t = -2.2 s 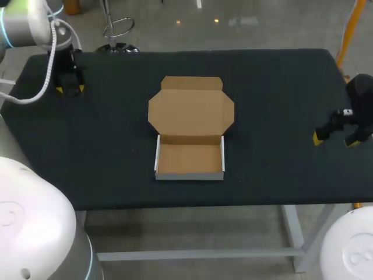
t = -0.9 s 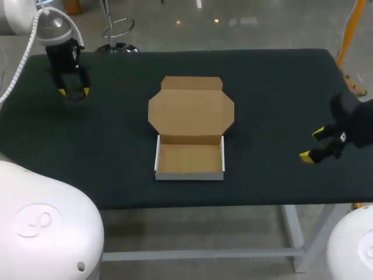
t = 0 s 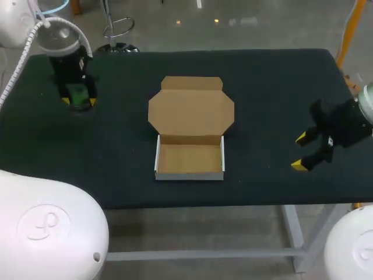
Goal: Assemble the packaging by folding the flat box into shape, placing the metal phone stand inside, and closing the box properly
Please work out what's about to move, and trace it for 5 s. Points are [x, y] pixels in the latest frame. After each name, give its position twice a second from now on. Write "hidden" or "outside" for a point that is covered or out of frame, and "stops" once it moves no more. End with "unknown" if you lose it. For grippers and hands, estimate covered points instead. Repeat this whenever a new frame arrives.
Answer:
dark metal phone stand: [79, 98] [89, 105] [105, 115] [126, 125] [149, 138] [171, 144] [186, 149] [189, 151] [188, 155] [189, 157] [189, 157]
robot's left gripper: [81, 100] [90, 104] [106, 112] [129, 123] [151, 134] [171, 140] [186, 145] [190, 147] [188, 151] [189, 154] [190, 153]

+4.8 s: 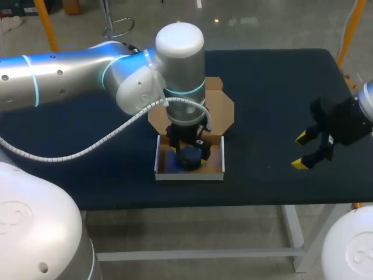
robot's left gripper: [190, 153] [190, 151] [190, 147] [187, 144] [187, 144] [189, 148] [190, 157] [190, 163] [190, 167] [189, 172] [190, 177]

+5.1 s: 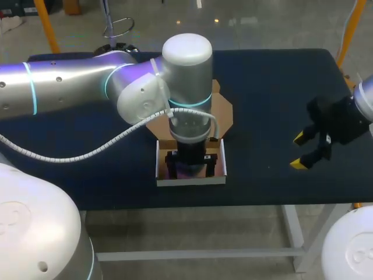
robot's left gripper: [191, 178] [190, 180] [196, 164] [182, 148] [164, 137] [163, 134] [144, 122] [140, 117] [144, 114] [151, 115] [159, 116]
robot's right gripper: [298, 151] [298, 151] [298, 151] [298, 151] [298, 151] [295, 150] [288, 135] [279, 126] [276, 121] [272, 115] [269, 111]

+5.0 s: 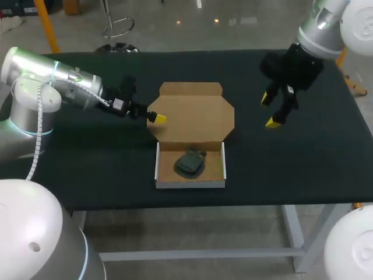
cardboard box: [191, 135] [191, 135] [191, 135] [191, 136] [191, 136] [191, 136] [191, 136] [191, 136] [191, 139] stops
robot's left gripper: [159, 116] [163, 115] [164, 116] [165, 117] [166, 117] [165, 117] [165, 117] [165, 117] [165, 120] stops
robot's right gripper: [269, 111] [267, 108] [266, 107] [265, 107] [265, 108] [264, 107] [261, 102] [255, 101] [253, 101] [251, 101] [245, 96]

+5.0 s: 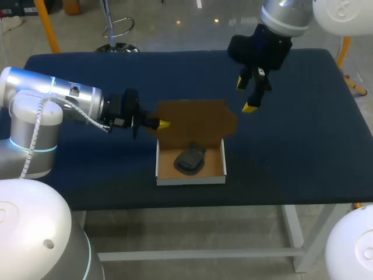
robot's right gripper: [245, 96] [227, 84] [211, 79] [199, 82] [195, 89] [196, 97] [195, 103] [194, 106] [193, 109] [191, 109] [190, 111]

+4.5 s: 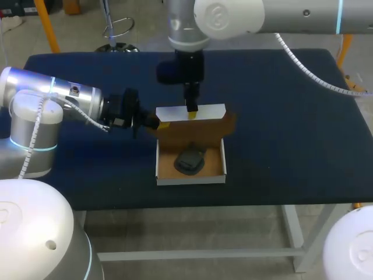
cardboard box: [191, 145] [191, 145] [192, 145] [192, 145] [192, 145] [191, 145] [191, 147] [191, 149] [191, 152] [192, 155] [192, 156]
robot's left gripper: [165, 122] [165, 122] [165, 122] [165, 122] [165, 122] [165, 122] [165, 124] [165, 128] [165, 131] stops
robot's right gripper: [191, 109] [190, 111] [189, 107] [196, 93] [204, 88] [205, 89] [210, 90] [222, 98] [224, 100] stops

